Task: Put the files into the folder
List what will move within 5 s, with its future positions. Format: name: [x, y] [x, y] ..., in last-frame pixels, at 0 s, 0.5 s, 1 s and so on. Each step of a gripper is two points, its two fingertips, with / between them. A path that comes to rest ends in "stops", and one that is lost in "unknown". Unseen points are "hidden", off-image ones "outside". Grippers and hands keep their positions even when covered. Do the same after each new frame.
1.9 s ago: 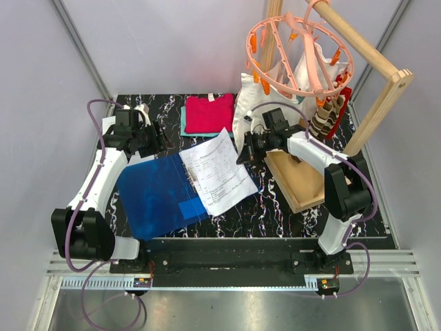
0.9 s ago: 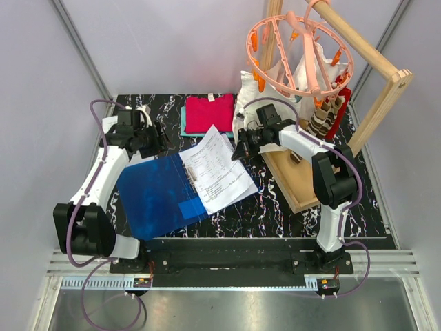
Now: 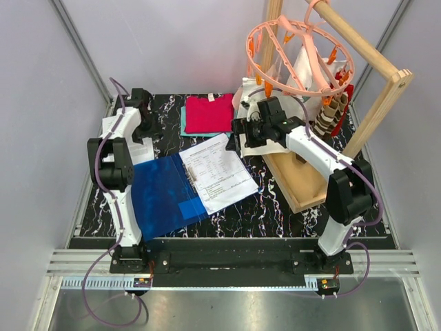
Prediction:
printed text sheet: [128, 140] [129, 139] [132, 138] [137, 138] [148, 137] [156, 135] [157, 133] [182, 139] [216, 160] [222, 171] [219, 172]
robot's left gripper: [143, 143]/[158, 139] [139, 154]/[153, 151] [145, 153]/[149, 152] [153, 155]/[157, 154] [163, 153]/[166, 152] [162, 153]/[170, 150] [153, 136]/[165, 131] [148, 136]/[162, 131] [160, 156]/[172, 151] [165, 159]/[176, 155] [166, 159]/[177, 155]
robot's right gripper: [227, 149]/[244, 146] [199, 155]/[214, 150] [173, 148]/[190, 147] [166, 130]/[181, 135] [165, 133]/[177, 138] [168, 141]/[170, 142] [167, 138]/[167, 138] [197, 125]/[197, 125] [234, 165]/[234, 165] stops

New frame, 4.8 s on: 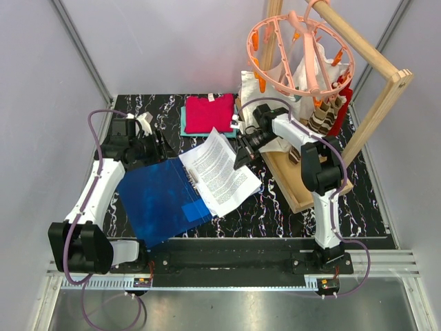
robot's left gripper: [166, 159]/[177, 155] [166, 161]/[178, 157] [166, 162]/[178, 158] [169, 165]/[181, 161] [177, 166]/[186, 162] [181, 168]/[189, 163] [181, 170]/[188, 164] [183, 170]/[190, 164] [187, 169]/[194, 163] [193, 171]/[200, 166] [187, 157]/[197, 150]
robot's right gripper: [235, 169]/[235, 169] [234, 166]/[234, 166] [232, 165]/[232, 165] [233, 167]/[242, 166] [229, 174]/[248, 168] [217, 175]/[217, 175] [214, 182]/[214, 182] [214, 182]/[214, 182] [212, 182]/[212, 182] [211, 182]/[211, 182] [205, 180]/[213, 179]

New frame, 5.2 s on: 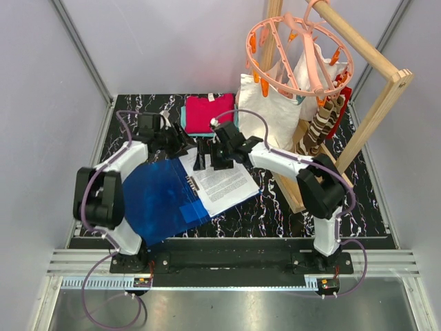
robot's left gripper: [188, 152]/[197, 145] [190, 166]/[197, 161] [190, 167]/[197, 162] [190, 167]/[197, 162] [189, 167]/[197, 162] [189, 167]/[197, 162] [188, 166]/[198, 161] [183, 166]/[188, 164] [184, 176]/[190, 174] [187, 175]/[187, 175] [188, 174]/[188, 174]
robot's right gripper: [195, 169]/[214, 169] [189, 171]/[196, 175] [188, 178]/[192, 181] [188, 180]/[190, 181] [190, 184]/[190, 184] [188, 182]/[190, 184] [188, 184]/[188, 184] [192, 190]/[192, 190] [192, 190]/[192, 190] [199, 190]/[199, 190] [205, 189]/[205, 189]

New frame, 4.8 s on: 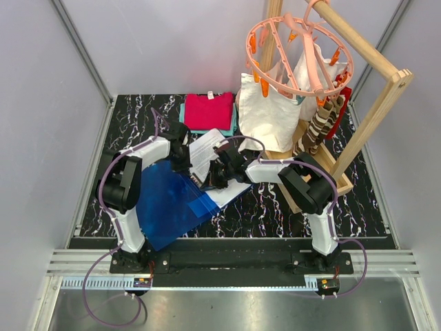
blue folder: [184, 187] [184, 186] [183, 186] [184, 187] [184, 187] [184, 187] [186, 184] [190, 178] [175, 191] [165, 181] [164, 181]
printed text sheet: [219, 168] [219, 167] [218, 167] [218, 168] [218, 168] [218, 168] [219, 170] [219, 175] [188, 189] [167, 183] hidden
robot's left gripper: [188, 174]/[188, 174] [189, 174]/[189, 174] [190, 174]/[190, 174] [179, 159]/[191, 157] [152, 158]/[166, 154] [144, 161]/[159, 156] [142, 160]/[157, 155] [124, 147]/[146, 137] [104, 145]/[128, 132] [118, 148]/[142, 137] [138, 151]/[161, 143]
robot's right gripper: [203, 189]/[203, 189] [205, 189]/[205, 189] [202, 190]/[203, 191] [199, 189]/[213, 192] [210, 238]/[219, 217] [190, 236]/[193, 218] [168, 222]/[172, 207] [171, 208]/[171, 208] [171, 207]/[171, 207] [196, 190]/[196, 190] [197, 186]/[208, 187]

